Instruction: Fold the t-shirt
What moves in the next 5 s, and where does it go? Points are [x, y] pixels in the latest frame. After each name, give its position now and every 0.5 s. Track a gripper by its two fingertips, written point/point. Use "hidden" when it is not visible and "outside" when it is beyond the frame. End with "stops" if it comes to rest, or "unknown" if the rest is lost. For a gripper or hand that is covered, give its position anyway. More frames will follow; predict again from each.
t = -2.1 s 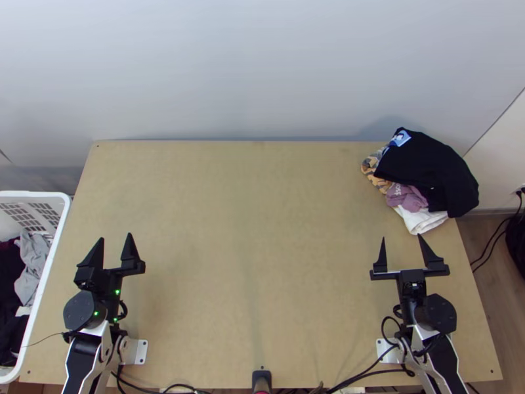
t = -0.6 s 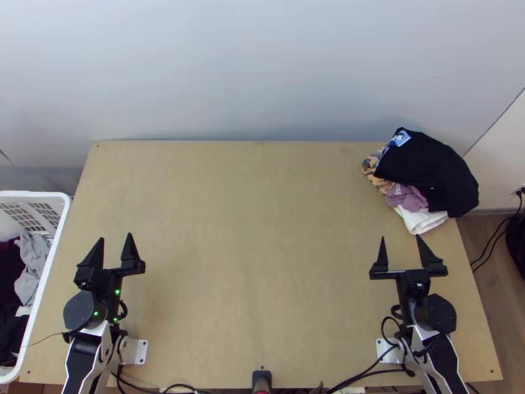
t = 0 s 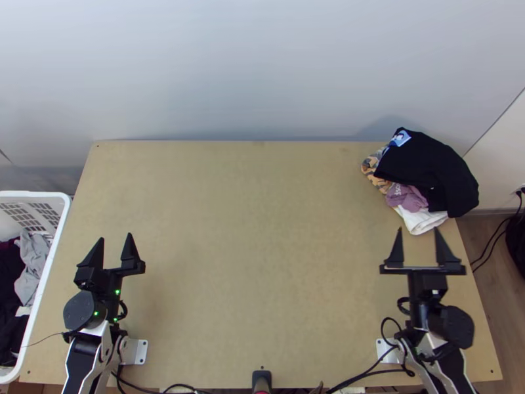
robot's left gripper: [107, 240]/[135, 235] [107, 239]/[136, 235] [105, 240]/[134, 235] [99, 240]/[131, 236] [54, 243]/[90, 230] outside/[28, 224] outside outside [22, 291]/[27, 267] [34, 290]/[36, 282] [8, 273]/[8, 273]
robot's right gripper: [399, 226]/[436, 226] [412, 206]/[455, 211] [403, 216]/[442, 222] [400, 232]/[438, 237] [397, 226]/[435, 230] [389, 204]/[428, 208] [384, 200]/[423, 202] [383, 195]/[423, 195] [382, 194]/[421, 191] [377, 191]/[415, 186] [377, 181]/[417, 177]

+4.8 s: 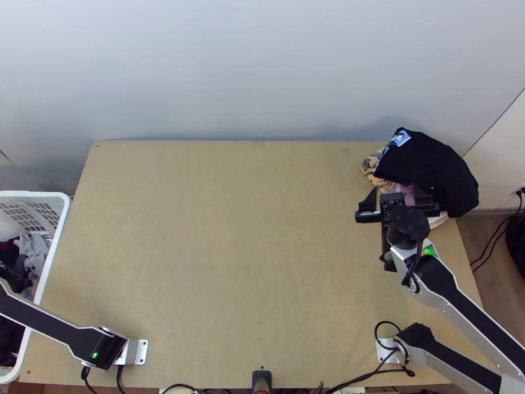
light grey t-shirt: [30, 267] [21, 259] [23, 222] [113, 193] [183, 222] [239, 245] stops
robot's left gripper: [25, 284]/[26, 283] outside outside [124, 159]/[125, 159] [256, 214]/[267, 220] [264, 203]/[296, 218] [184, 204]/[215, 208] [142, 215]/[169, 212] [137, 217]/[158, 213] [147, 221]/[151, 220] [143, 220]/[143, 220]
robot's right gripper: [375, 185]/[413, 180] [384, 181]/[424, 179] [390, 179]/[431, 179] [398, 174]/[441, 176] [411, 175]/[455, 179] [408, 176]/[449, 179] [350, 181]/[386, 178] [311, 182]/[344, 175] [307, 184]/[339, 176] [304, 186]/[335, 179] [276, 213]/[302, 203]

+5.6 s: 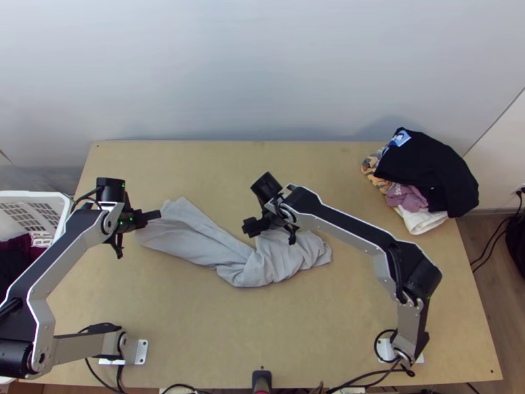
light grey t-shirt: [239, 245] [239, 243] [238, 224] [234, 171] [235, 131] [227, 168] [231, 208] [240, 187] [253, 193] stops
robot's left gripper: [140, 220]/[140, 220] [138, 221]/[138, 221] [130, 210]/[130, 210] [86, 153]/[86, 153] [6, 94]/[6, 94] outside [35, 148]/[35, 148] [95, 122]/[95, 122] [138, 144]/[162, 134] [176, 212]/[202, 210] [194, 248]/[219, 253]
robot's right gripper: [251, 228]/[274, 220] [263, 225]/[268, 224] [286, 185]/[287, 184] [331, 120]/[332, 120] [402, 66]/[404, 66] [430, 105]/[431, 105] [387, 160]/[388, 160] [368, 152]/[369, 152] [355, 153]/[356, 153] [351, 154]/[351, 154] [350, 155]/[351, 155]

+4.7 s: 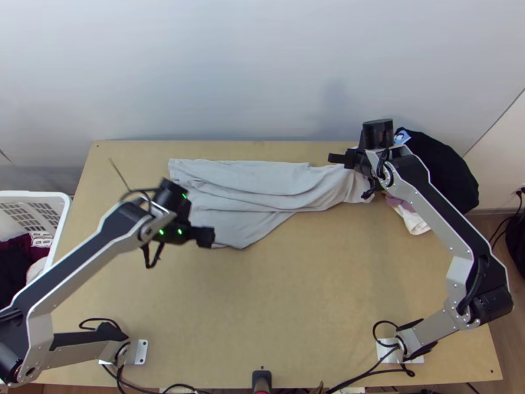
light grey t-shirt: [256, 195] [256, 195] [256, 194] [262, 188] [258, 169] [236, 172] [226, 199] [223, 205] [223, 205] [223, 206] [223, 201]
robot's left gripper: [186, 235]/[213, 238] [199, 251]/[221, 255] [213, 245]/[221, 246] [208, 214]/[208, 214] [137, 136]/[137, 136] [83, 128]/[83, 128] [113, 160]/[113, 160] [123, 164]/[123, 164] [126, 164]/[126, 164] [125, 165]/[125, 165] [118, 160]/[118, 160]
robot's right gripper: [350, 154]/[351, 154] [351, 158]/[352, 158] [354, 162]/[355, 162] [356, 157]/[357, 158] [376, 126]/[377, 126] [374, 141]/[375, 141] [342, 179]/[350, 183] [321, 197]/[342, 208] [309, 214]/[330, 219] [304, 218]/[321, 221] [318, 208]/[319, 208]

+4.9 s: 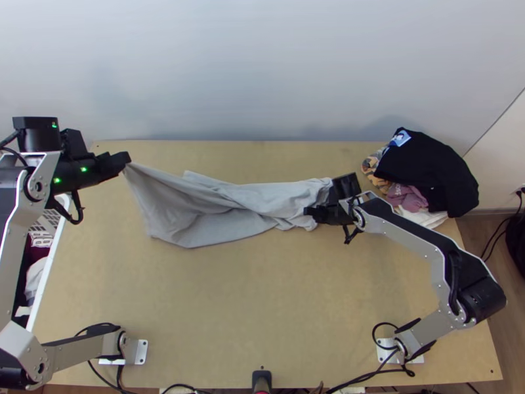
light grey t-shirt: [223, 206] [224, 181] [227, 158] [235, 176] [238, 226] [222, 245] [227, 231] [239, 216] [244, 212] stops
robot's left gripper: [123, 164]/[123, 164] [72, 134]/[72, 134] outside outside outside outside [77, 152]/[77, 152] [123, 125]/[123, 125] [148, 121]/[148, 121] [161, 131]/[161, 131] [159, 130]/[159, 130]
robot's right gripper: [315, 214]/[316, 214] [348, 162]/[348, 162] [407, 105]/[408, 106] outside [512, 190]/[513, 190] [424, 207]/[424, 207] [361, 172]/[362, 172] [352, 152]/[353, 152] [346, 151]/[346, 151] [335, 147]/[353, 158] [303, 160]/[326, 167]

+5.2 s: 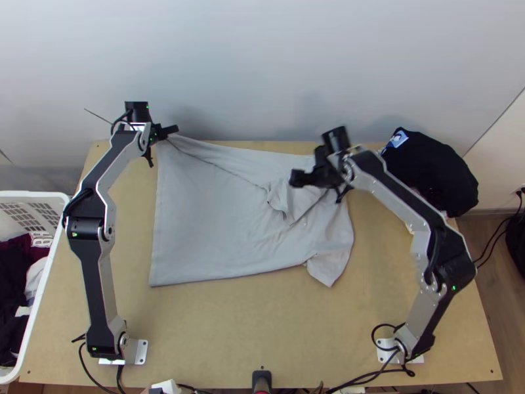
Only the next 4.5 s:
light grey t-shirt: [246, 213] [246, 213] [246, 213] [246, 213] [248, 206] [249, 200] [249, 204] [249, 215] [250, 221] [251, 222]
robot's left gripper: [157, 130]/[157, 130] [152, 131]/[152, 131] [151, 130]/[151, 130] [150, 131]/[150, 131] [150, 126]/[150, 126] [151, 128]/[151, 128] [150, 131]/[150, 131] [147, 159]/[147, 159] [151, 196]/[151, 196] [151, 221]/[151, 221]
robot's right gripper: [290, 182]/[314, 182] [274, 218]/[297, 206] [286, 217]/[290, 214] [307, 169]/[307, 169] [331, 116]/[331, 116] [336, 102]/[336, 102] [343, 123]/[343, 123] [347, 151]/[347, 151] [349, 184]/[349, 184] [351, 203]/[351, 203]

